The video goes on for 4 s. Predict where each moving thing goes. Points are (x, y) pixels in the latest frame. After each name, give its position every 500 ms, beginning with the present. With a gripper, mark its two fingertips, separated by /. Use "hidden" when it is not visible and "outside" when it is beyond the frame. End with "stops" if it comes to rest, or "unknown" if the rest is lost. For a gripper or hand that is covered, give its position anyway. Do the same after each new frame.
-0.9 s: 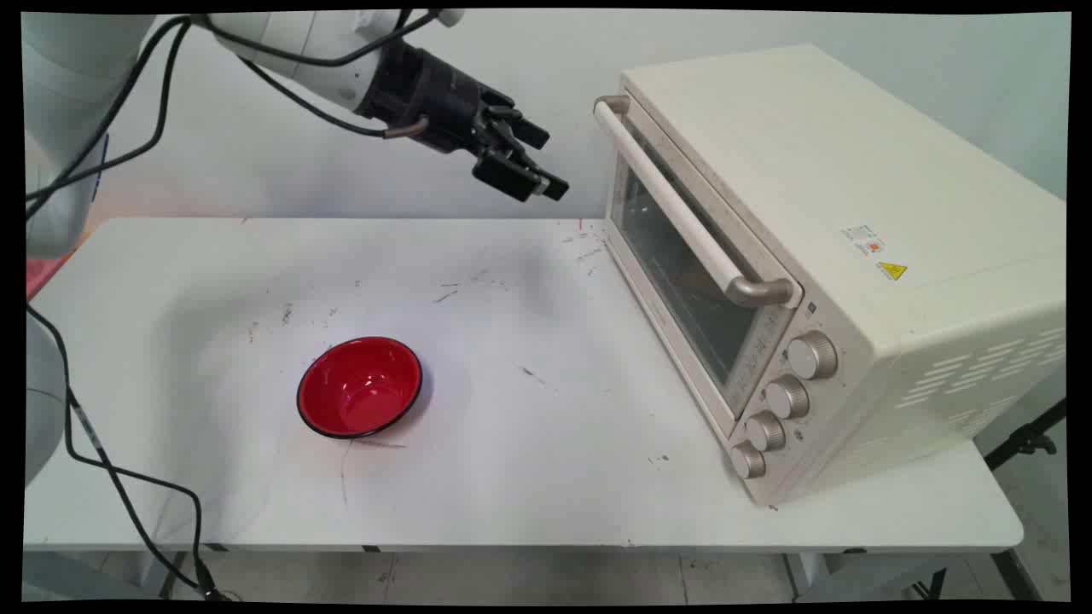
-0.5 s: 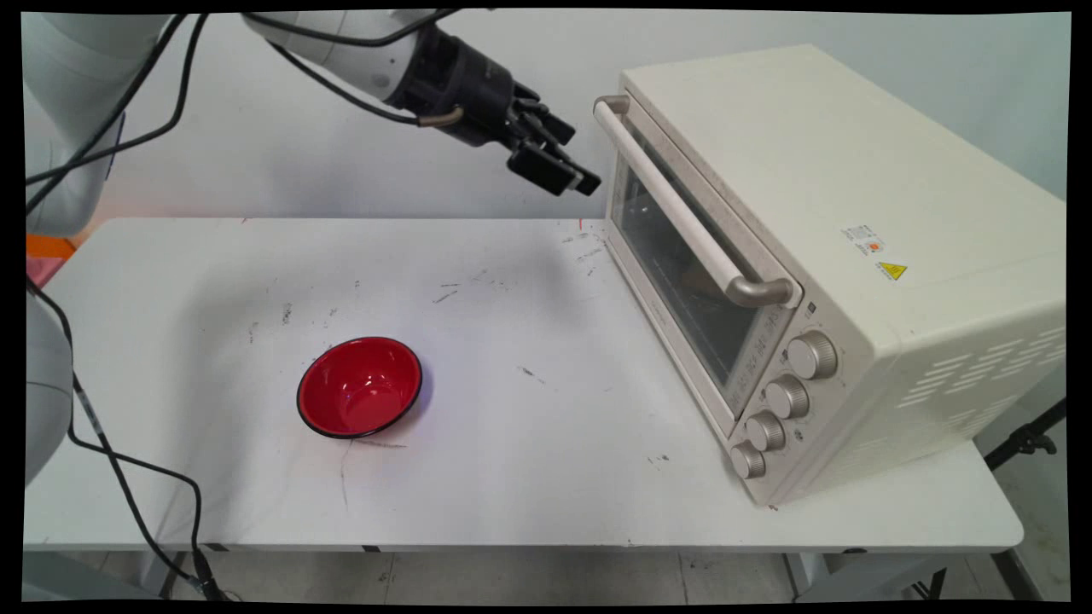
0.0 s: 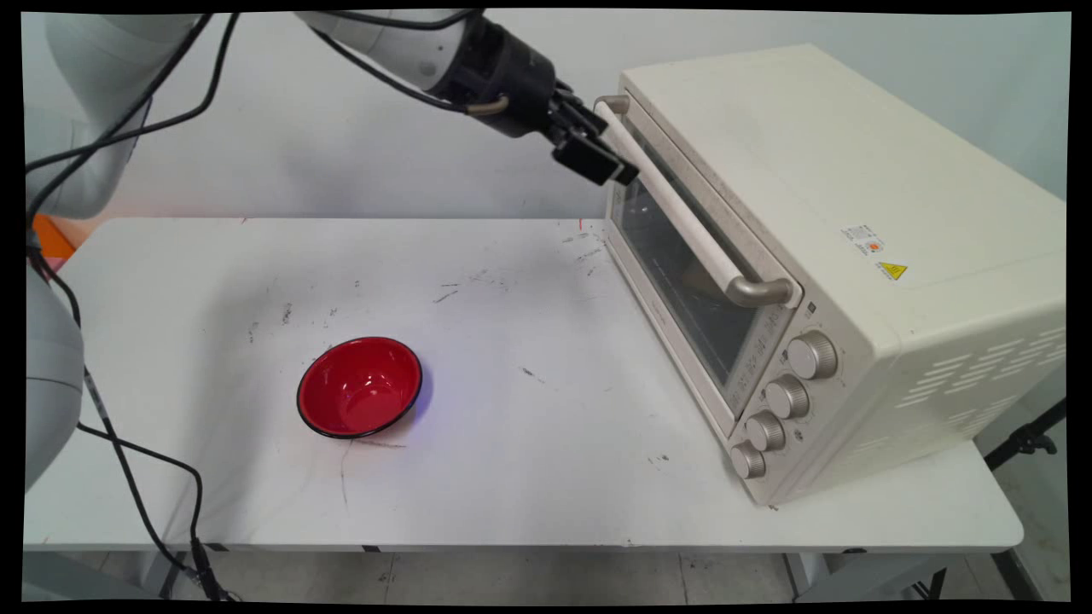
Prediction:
toaster oven glass door with handle: (688, 256) (688, 256) (688, 256) (688, 256) (673, 260) (657, 265) (635, 277) (614, 293) (599, 305)
black robot gripper: (631, 176)/(604, 128) (654, 161)/(631, 131) (664, 164)/(648, 144) (673, 169)/(664, 158) (643, 179)/(636, 169) (611, 191)/(604, 181) (573, 210)/(566, 200) (538, 237)/(531, 225) (519, 252)/(512, 241)

